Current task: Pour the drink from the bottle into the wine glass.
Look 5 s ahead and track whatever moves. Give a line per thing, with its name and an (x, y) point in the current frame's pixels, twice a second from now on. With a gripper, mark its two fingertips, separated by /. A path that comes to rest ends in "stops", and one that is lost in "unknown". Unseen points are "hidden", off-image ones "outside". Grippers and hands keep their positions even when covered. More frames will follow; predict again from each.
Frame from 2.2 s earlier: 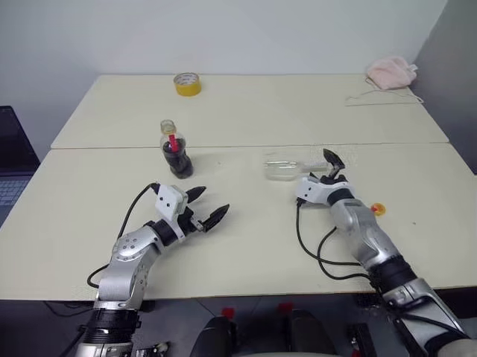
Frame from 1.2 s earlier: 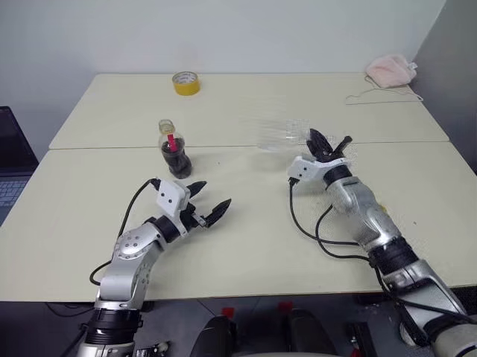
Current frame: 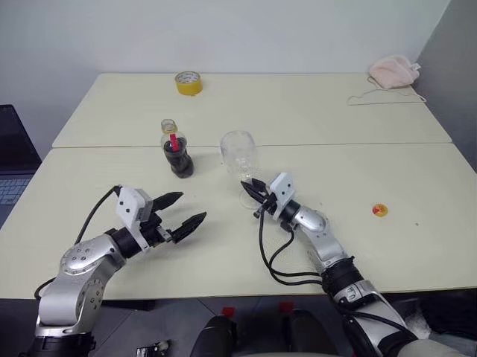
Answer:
clear wine glass: (242, 165) (251, 166) (258, 168) stops
plastic cola bottle: (175, 151) (175, 151) (175, 151) (175, 151) (179, 150) (181, 150) (181, 150) (181, 150) (181, 150) (181, 150) (186, 145)
left gripper: (183, 193)/(206, 213) (184, 189)/(208, 208) (182, 191)/(206, 210) (180, 194)/(203, 212) (174, 187)/(200, 201) (168, 172)/(198, 183) (167, 159)/(197, 167) (172, 154)/(201, 161) (173, 151)/(203, 157) (175, 147)/(205, 153) (178, 141)/(207, 147)
right gripper: (241, 181)/(250, 178) (241, 184)/(256, 179) (238, 189)/(262, 178) (247, 199)/(269, 180) (268, 208)/(289, 185) (276, 211)/(297, 184) (274, 212)/(294, 181) (274, 209)/(294, 178) (272, 206)/(293, 172) (270, 203)/(291, 166) (269, 199)/(289, 161)

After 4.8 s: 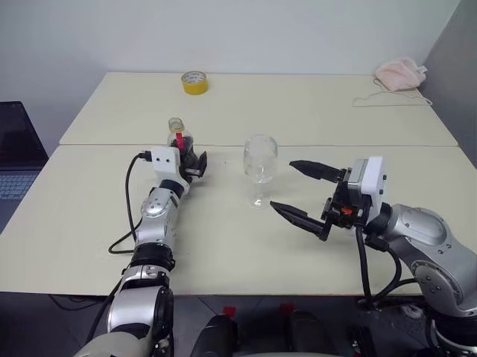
plastic cola bottle: (181, 150) (192, 139) (203, 128) (230, 117) (230, 118) (230, 120) (229, 116) (224, 115) (223, 113) (222, 110) (221, 106)
left gripper: (175, 145)/(205, 151) (182, 135)/(209, 141) (189, 125)/(213, 130) (216, 112)/(231, 127) (224, 109)/(229, 125) (230, 109)/(230, 125) (232, 104)/(229, 121) (227, 102)/(223, 119) (227, 101)/(223, 118) (226, 98)/(222, 115) (225, 92)/(220, 110)
right gripper: (270, 202)/(289, 163) (269, 196)/(290, 158) (268, 190)/(291, 153) (263, 184)/(286, 151) (268, 186)/(291, 152) (265, 183)/(287, 149) stops

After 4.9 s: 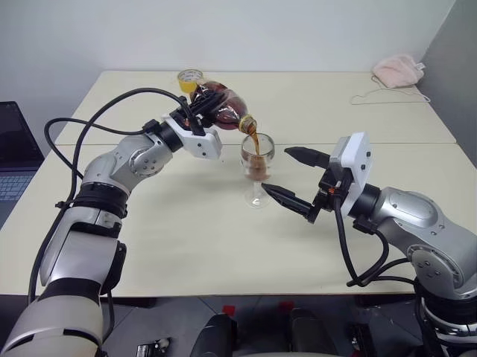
plastic cola bottle: (221, 106) (221, 103) (221, 102) (220, 100) (218, 102) (218, 102) (219, 103) (221, 104) (221, 106) (198, 110) (173, 127)
left gripper: (225, 93)/(221, 111) (225, 90)/(220, 108) (225, 90)/(220, 107) (224, 87)/(219, 105) (222, 89)/(217, 106) (222, 89)/(217, 106) (223, 90)/(218, 108) (224, 91)/(219, 109) (222, 93)/(218, 111) (192, 107)/(203, 119) (161, 128)/(183, 133)
right gripper: (262, 184)/(284, 150) (262, 184)/(284, 150) (261, 186)/(284, 151) (261, 187)/(283, 152) (261, 187)/(283, 152) (261, 187)/(283, 152) (261, 187)/(283, 153) (261, 187)/(283, 153) (259, 185)/(282, 150) (255, 189)/(277, 151) (252, 187)/(272, 146)

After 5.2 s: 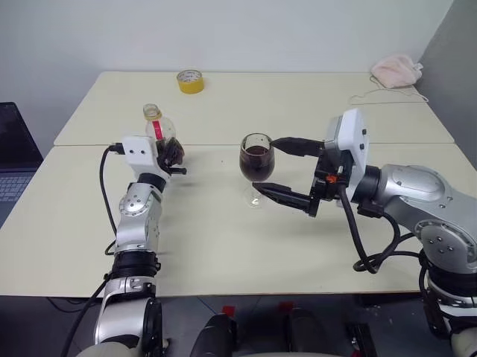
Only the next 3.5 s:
plastic cola bottle: (164, 137) (170, 150) stops
left gripper: (151, 138)/(174, 139) (157, 150)/(179, 151) (157, 149)/(180, 150) (156, 148)/(182, 150) (154, 148)/(187, 153) (151, 154)/(185, 162) (152, 164)/(187, 171) (154, 176)/(188, 180)
right gripper: (252, 184)/(270, 143) (253, 183)/(271, 143) (253, 183)/(270, 144) (252, 184)/(269, 144) (251, 185)/(269, 146) (258, 190)/(278, 154) (277, 189)/(302, 167) (294, 186)/(322, 177)

